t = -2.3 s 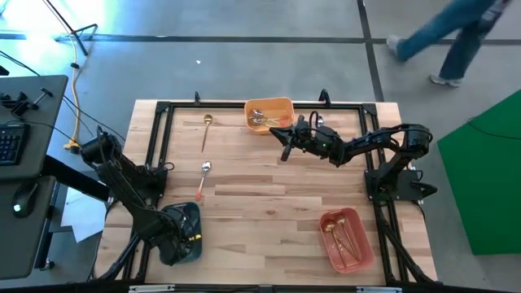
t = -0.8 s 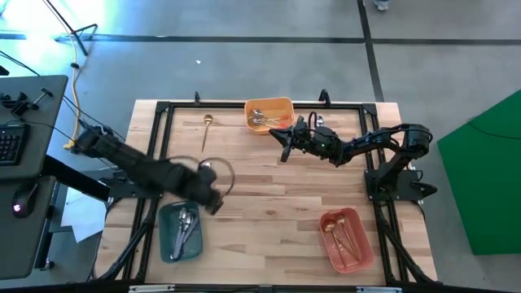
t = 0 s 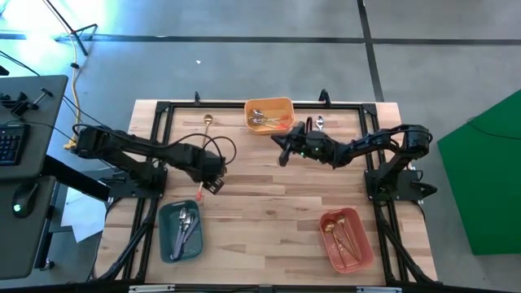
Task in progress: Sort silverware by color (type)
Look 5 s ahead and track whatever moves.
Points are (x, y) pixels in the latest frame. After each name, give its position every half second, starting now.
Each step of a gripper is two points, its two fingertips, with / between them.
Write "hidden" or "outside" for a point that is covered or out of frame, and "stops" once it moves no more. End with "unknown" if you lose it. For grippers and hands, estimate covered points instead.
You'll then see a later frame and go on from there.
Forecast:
orange-handled spoon: (203, 181) (203, 181) (203, 181) (214, 167) (226, 154) (238, 141) (239, 142) (240, 143) (241, 144) (280, 172) (314, 198)
robot's left gripper: (203, 177)/(210, 182) (199, 177)/(205, 181) (204, 178)/(204, 179) (230, 170)/(230, 170) (240, 152)/(240, 152) (240, 141)/(240, 141) (242, 141)/(242, 141) (249, 143)/(249, 143) (249, 142)/(249, 145) stops
robot's right gripper: (272, 136)/(272, 136) (272, 137)/(272, 137) (272, 138)/(272, 138) (273, 141)/(273, 141) (269, 154)/(269, 153) (254, 159)/(256, 152) (239, 154)/(242, 144) (240, 149)/(241, 144) (244, 148)/(244, 148) (279, 162)/(279, 162) (322, 211)/(322, 211)

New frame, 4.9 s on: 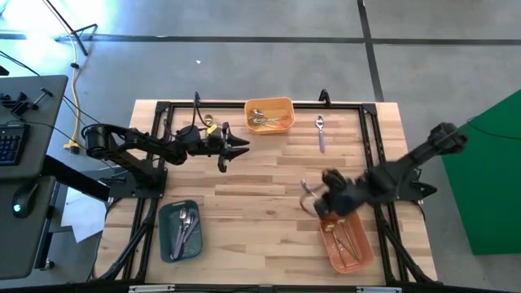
orange-handled spoon: (312, 194) (324, 214) (336, 235) (322, 206) (297, 139) (275, 118) (270, 118) stops
robot's left gripper: (250, 143)/(250, 149) (250, 142)/(250, 147) (250, 140)/(250, 146) (250, 140)/(250, 145) (249, 141)/(250, 146) (248, 136)/(248, 140) (246, 132)/(247, 137) stops
robot's right gripper: (315, 200)/(315, 200) (343, 239)/(343, 239) (344, 246)/(344, 246) (328, 221)/(328, 221) (294, 144)/(294, 144) (274, 114)/(274, 114) (269, 115)/(269, 115) (270, 118)/(271, 115) (292, 122)/(293, 122) (318, 135)/(322, 134) (318, 139)/(325, 138)

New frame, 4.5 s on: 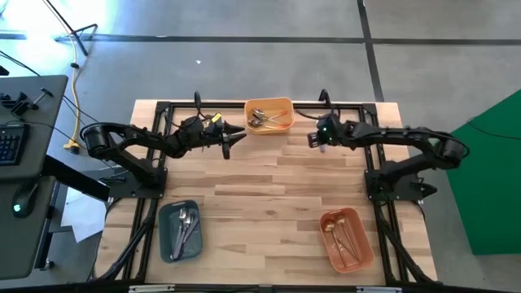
purple-handled spoon: (321, 133) (321, 133) (311, 135) (294, 147) (290, 153) (289, 158) (289, 160) (288, 160) (286, 159) (285, 158) (273, 157)
robot's left gripper: (245, 129)/(246, 134) (245, 129)/(246, 134) (246, 132)/(247, 137) (250, 140)/(251, 144) (259, 146)/(259, 154) (279, 156)/(277, 166) (290, 155)/(286, 165) (292, 160)/(290, 164) (291, 160)/(291, 160) (289, 159)/(289, 159) (281, 160)/(281, 160)
robot's right gripper: (318, 135)/(322, 134) (318, 139)/(325, 138) (310, 140)/(311, 140) (296, 152)/(296, 151) (291, 158)/(291, 157) (290, 162)/(290, 160) stops

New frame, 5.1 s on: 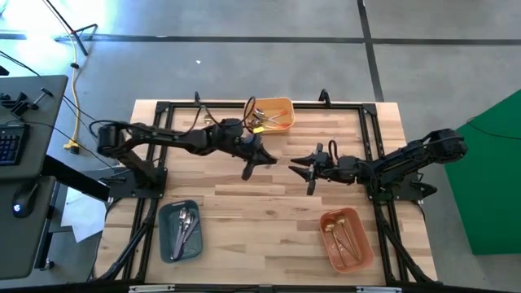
purple-handled spoon: (270, 157) (237, 173) (202, 205) (181, 225) (181, 235) (181, 239) (183, 234) stops
robot's left gripper: (277, 161)/(277, 161) (250, 171)/(250, 171) (215, 198)/(215, 198) (194, 212)/(194, 212) (182, 223)/(182, 223) (183, 228)/(186, 230) (210, 198)/(214, 202) (219, 154)/(221, 155) (205, 127)/(211, 131) (203, 125)/(207, 129) (202, 126)/(202, 126)
robot's right gripper: (289, 166)/(291, 161) (289, 164)/(291, 159) (290, 155)/(292, 150) stops

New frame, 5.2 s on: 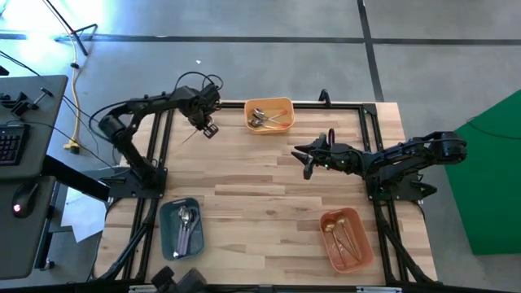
gold spoon: (197, 130) (235, 134) (253, 138) (257, 141) (258, 144) (271, 157) (296, 187) (325, 225) (340, 237) stops
robot's left gripper: (200, 127)/(201, 127) (233, 133)/(234, 133) (253, 133)/(253, 133) (258, 139)/(258, 139) (258, 141)/(258, 142) (259, 143)/(259, 147) (259, 148)/(259, 153) (259, 144)/(259, 150) (259, 144)/(259, 149) (259, 144)/(259, 149) (259, 149)/(259, 153)
robot's right gripper: (292, 152)/(294, 148) (290, 157)/(292, 152) (272, 163)/(276, 155) (256, 150)/(261, 142) (254, 148)/(254, 147) (265, 152)/(265, 151) (295, 206)/(295, 205) (329, 245)/(329, 245) (341, 244)/(342, 244) (346, 236)/(349, 235) (349, 231)/(350, 230)

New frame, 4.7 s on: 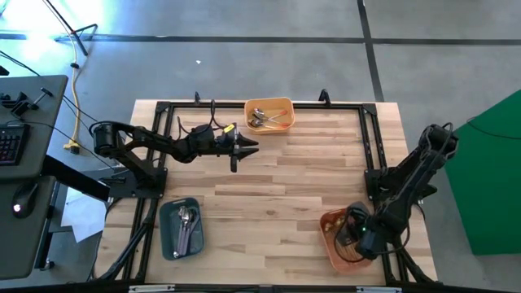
robot's left gripper: (259, 144)/(259, 149) (257, 156)/(257, 156) (257, 150)/(257, 150) (263, 141)/(263, 141) (271, 137)/(271, 137) (270, 151)/(270, 151) (246, 142)/(246, 142) (226, 143)/(226, 143) (220, 148)/(220, 148) (213, 149)/(213, 149) (203, 143)/(203, 143)
robot's right gripper: (349, 234)/(354, 232) (340, 216)/(340, 215) (317, 171)/(317, 171) (295, 155)/(295, 155) (302, 136)/(302, 136) (315, 124)/(315, 124) (321, 126)/(321, 126) (331, 130)/(331, 130) (335, 129)/(335, 129) (340, 130)/(340, 130) (342, 125)/(342, 125)

